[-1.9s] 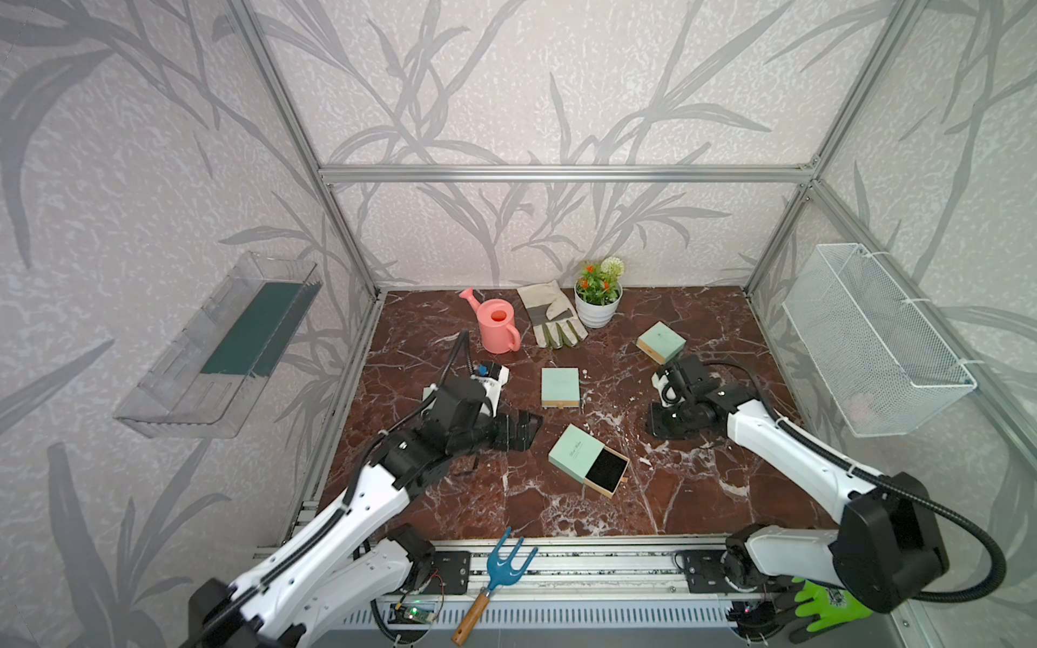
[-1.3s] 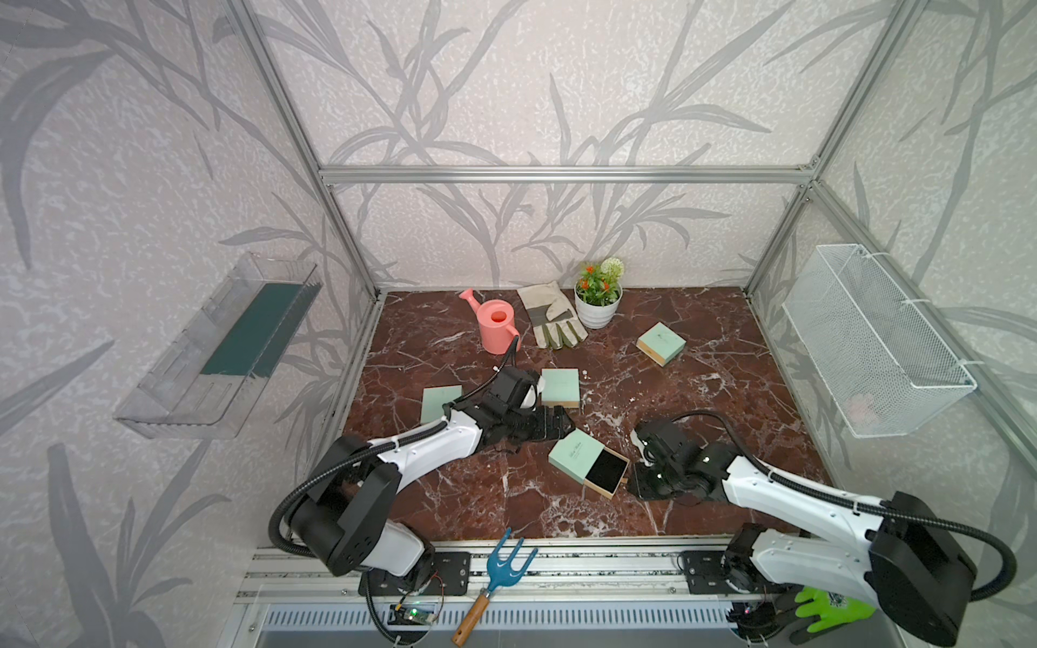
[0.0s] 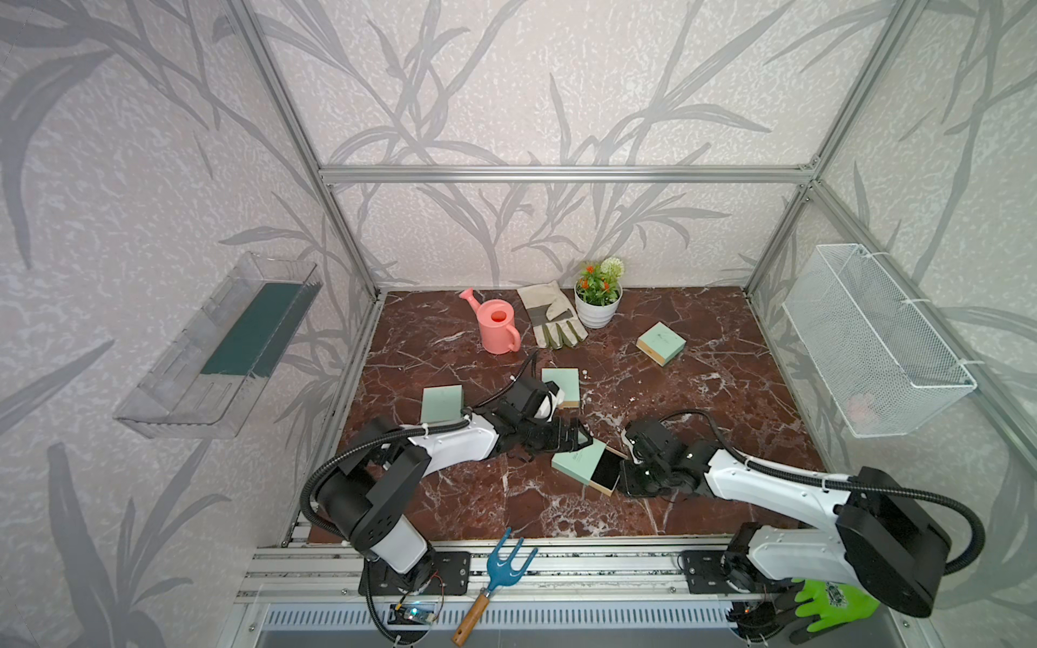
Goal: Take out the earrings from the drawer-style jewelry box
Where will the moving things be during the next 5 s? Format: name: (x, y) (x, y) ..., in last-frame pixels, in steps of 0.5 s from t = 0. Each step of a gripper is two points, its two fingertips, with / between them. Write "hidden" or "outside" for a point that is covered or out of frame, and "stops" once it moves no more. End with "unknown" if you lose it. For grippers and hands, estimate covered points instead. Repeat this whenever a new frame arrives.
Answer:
mint green jewelry box: (587, 463) (582, 463) (582, 463) (581, 462) (581, 458) (583, 458) (587, 457) (604, 451) (621, 442) stops
robot's left gripper: (561, 445)/(592, 442) (563, 450)/(594, 447) (564, 451)/(594, 448) (561, 447)/(592, 444) (542, 452)/(568, 446) (558, 479)/(579, 475) (565, 470)/(585, 466) (583, 457)/(601, 454) (602, 437)/(619, 434) (602, 430)/(619, 427) (602, 428)/(619, 425)
robot's right gripper: (617, 487)/(622, 488) (607, 480)/(611, 480) (599, 475)/(603, 476) (607, 472)/(611, 472) (596, 442)/(626, 440) (576, 436)/(602, 434) (585, 448)/(608, 449) (604, 444)/(627, 449) (620, 432)/(643, 439) (620, 414)/(641, 421) (621, 416)/(642, 423)

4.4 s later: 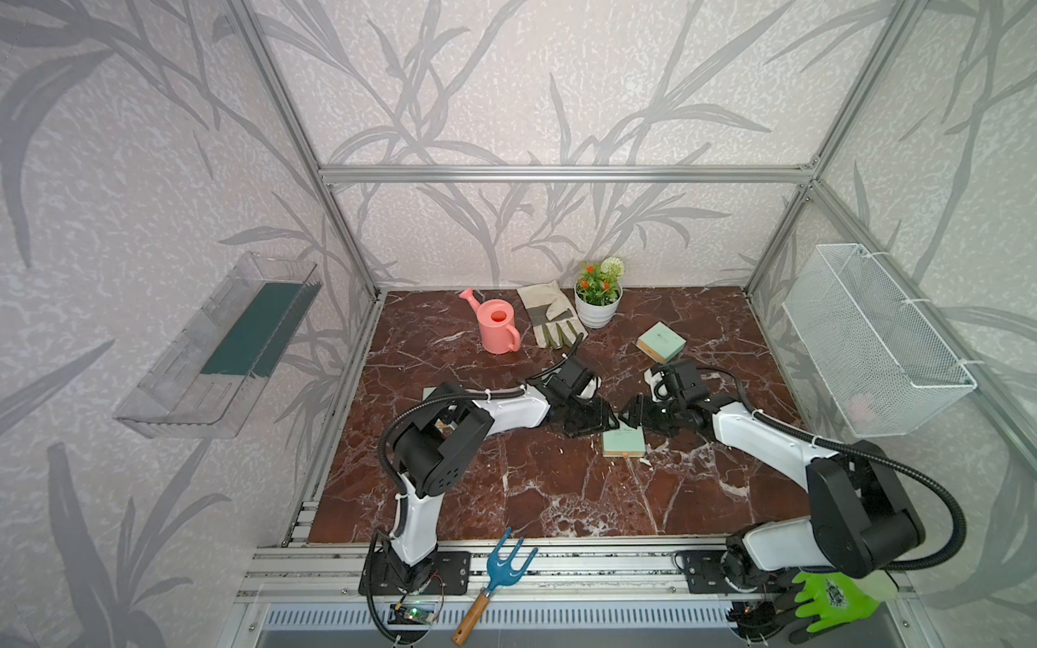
mint green jewelry box: (624, 437) (624, 437) (624, 437) (623, 426) (620, 412) (619, 402) (617, 395) stops
robot's left gripper: (602, 430)/(619, 427) (601, 428)/(618, 425) (604, 431)/(620, 428) (603, 421)/(620, 417) (600, 404)/(617, 400) (602, 394)/(618, 389) (601, 387)/(617, 382) stops
robot's right gripper: (618, 416)/(640, 423) (622, 415)/(643, 423) (621, 420)/(641, 428) (618, 408)/(639, 416) (614, 393)/(635, 401) (615, 383)/(635, 392) (614, 377)/(633, 387) stops

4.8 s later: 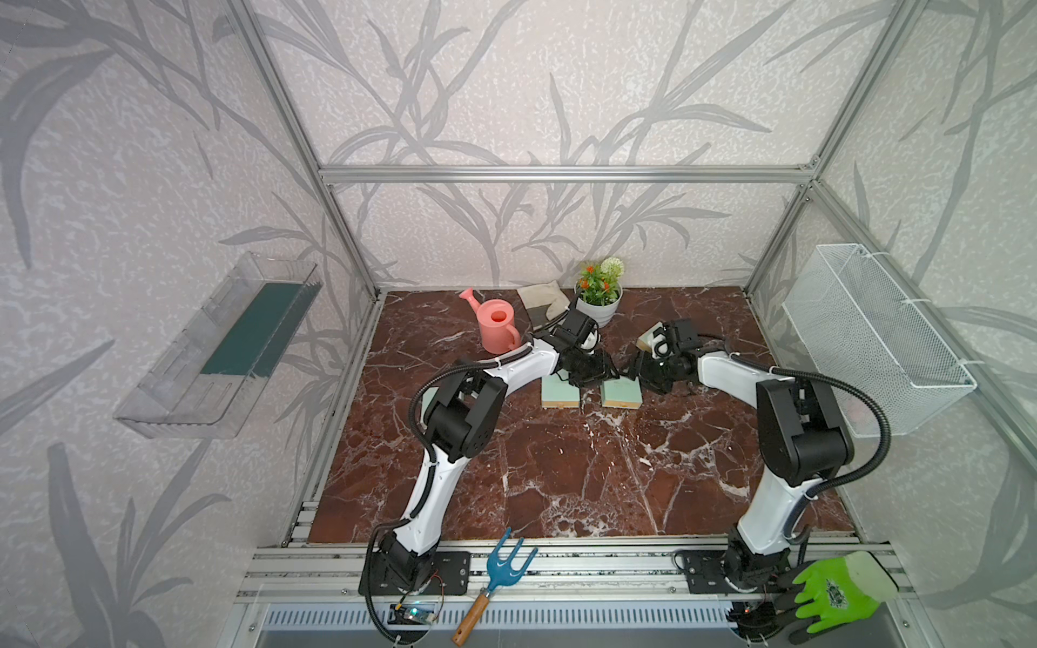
mint green jewelry box: (442, 407) (442, 407) (442, 407) hidden (442, 407) (442, 407) (444, 408) (452, 417) (470, 439) (482, 452) (483, 452)
black-lined drawer with earrings: hidden hidden hidden hidden (442, 410) (442, 410) (444, 411) (452, 419) (470, 442) (482, 455) (483, 455)
robot's left gripper: (604, 381)/(620, 376) (602, 382)/(619, 377) (602, 378)/(619, 373) (582, 362)/(602, 357) (438, 372)/(475, 351) (416, 385)/(450, 365) (421, 391)/(447, 377) (433, 405)/(459, 391) (459, 438)/(486, 424) (455, 439)/(462, 433) (457, 446)/(458, 446)
robot's right gripper: (618, 372)/(636, 382) (618, 371)/(635, 381) (619, 367)/(637, 378) (629, 347)/(648, 357) (603, 389)/(635, 394) (573, 423)/(603, 421) (576, 432)/(605, 430) (574, 436)/(602, 436) (571, 436)/(599, 437) (563, 450)/(590, 449) (552, 448)/(580, 447)

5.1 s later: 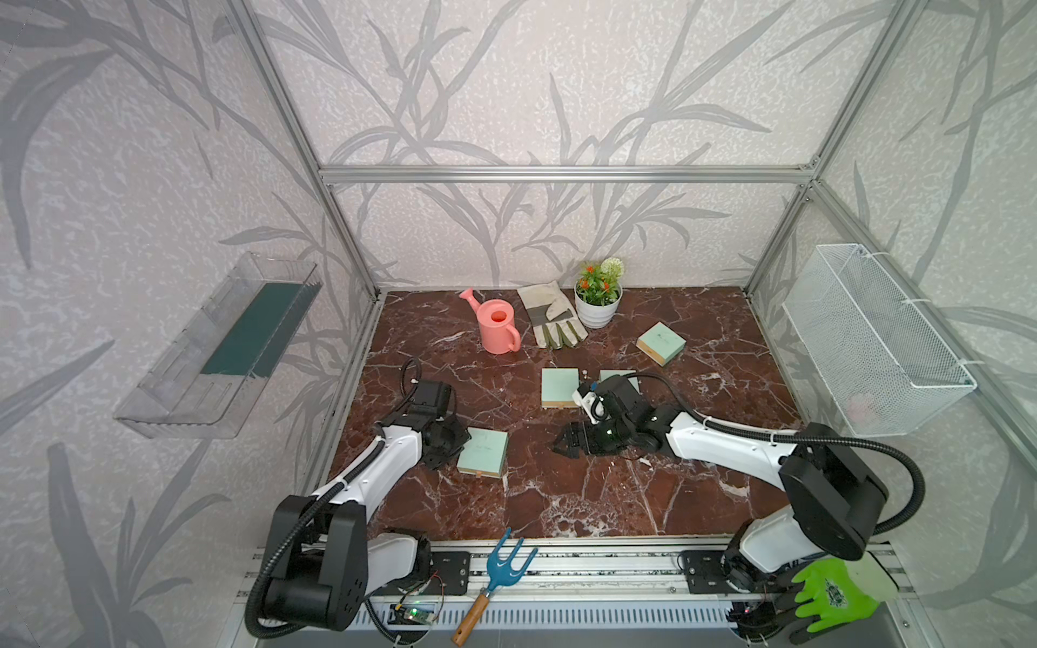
mint green jewelry box: (483, 452) (509, 450) (510, 449) (517, 450) (523, 452) (546, 450) stops
black-lined drawer with earrings: (483, 455) (509, 452) (512, 450) (518, 452) (523, 454) (546, 452) stops
robot's left gripper: (460, 447)/(460, 446) (484, 455)/(484, 455) (484, 454)/(484, 454) (489, 457)/(490, 457) (502, 465)/(503, 465) (530, 469)/(530, 469) (528, 466)/(528, 466) (538, 453)/(547, 452) (554, 450)/(563, 448) stops
robot's right gripper: (552, 448)/(580, 447) (553, 445)/(582, 442) (529, 438)/(554, 433) (517, 443)/(529, 441) (531, 450)/(540, 449) (553, 441)/(562, 440) (554, 436)/(569, 434) (578, 455)/(593, 452) (566, 473)/(579, 472) (564, 473)/(575, 474) (562, 473)/(570, 473)

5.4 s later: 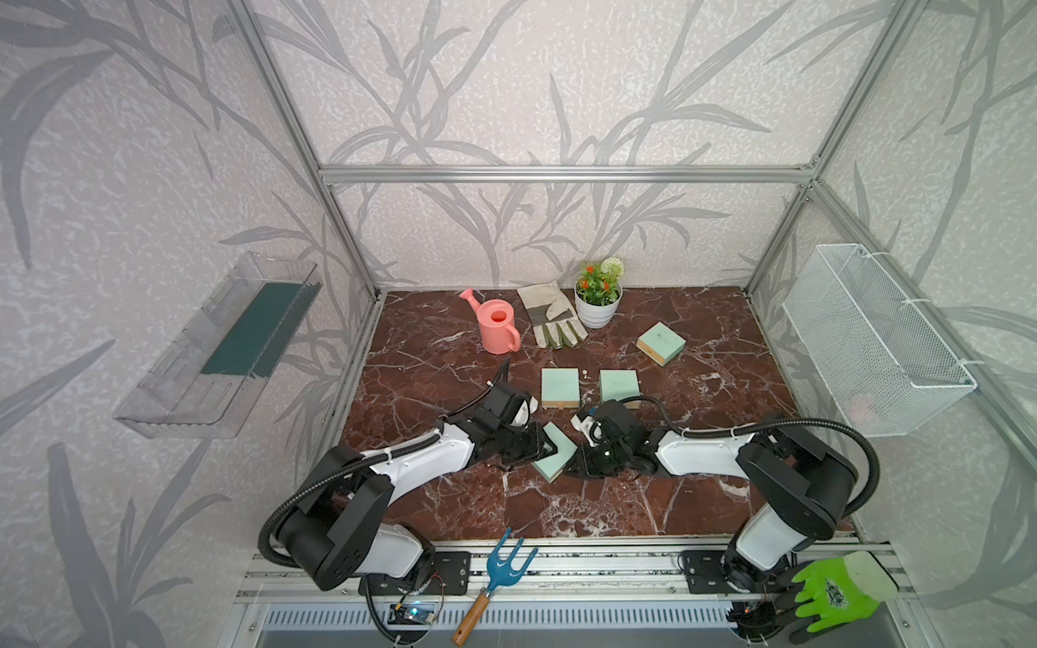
mint green jewelry box: (553, 450) (553, 450) (554, 452) (560, 457) (562, 461) stops
black-lined drawer with earrings: (554, 452) (554, 452) (557, 455) (563, 460) (566, 463) (569, 467) (569, 467) (569, 467) (575, 467) (584, 467) (593, 465)
robot's right gripper: (564, 472)/(566, 472) (564, 472)/(565, 472) (568, 475)/(568, 475) (576, 480)/(577, 480) (580, 482)/(581, 482) (585, 478)/(586, 478) (586, 477)/(587, 477) (587, 476)/(588, 476) (592, 476)/(592, 476) (603, 475)/(603, 475) (612, 477)/(613, 477)

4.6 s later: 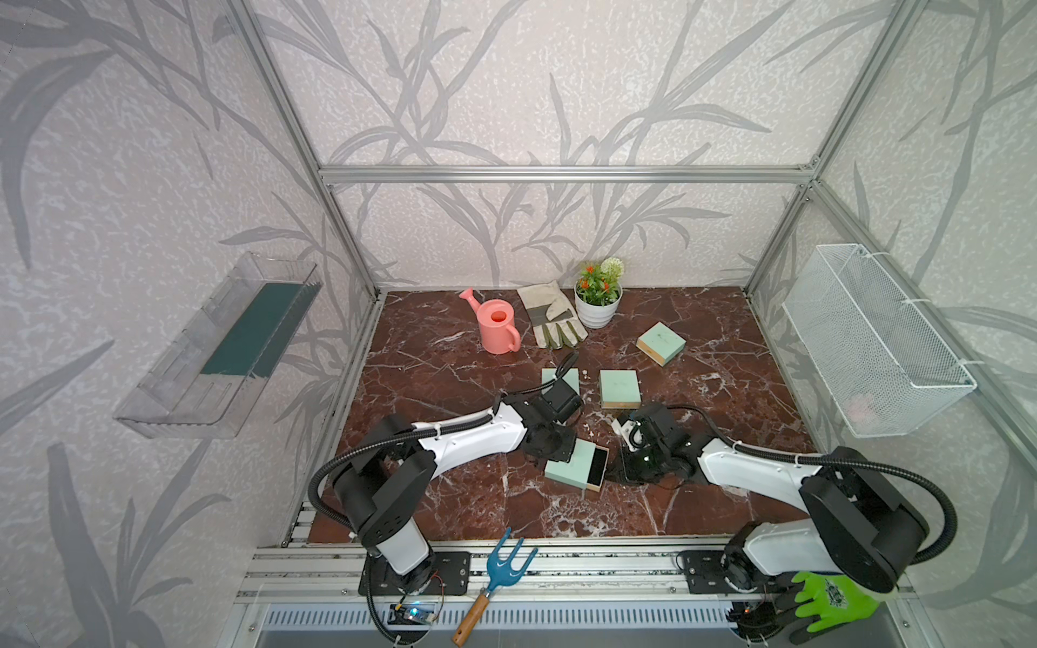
black-lined drawer with earrings: (587, 467) (595, 465) (601, 465) stops
robot's left gripper: (560, 450)/(560, 450) (560, 450)/(560, 450) (560, 450)/(560, 450) (560, 450)/(560, 450) (560, 449)/(560, 450) (558, 448)/(559, 448) (556, 435)/(556, 435) (541, 411)/(541, 411) (509, 416)/(538, 416) stops
robot's right gripper: (605, 476)/(606, 476) (613, 477)/(614, 477) (620, 477)/(620, 477) (624, 476)/(625, 476) (627, 475)/(628, 475) (626, 475)/(633, 476) (634, 455)/(647, 456) (629, 420)/(647, 420) (606, 439)/(622, 435) (597, 452)/(607, 450) (592, 450)/(599, 448)

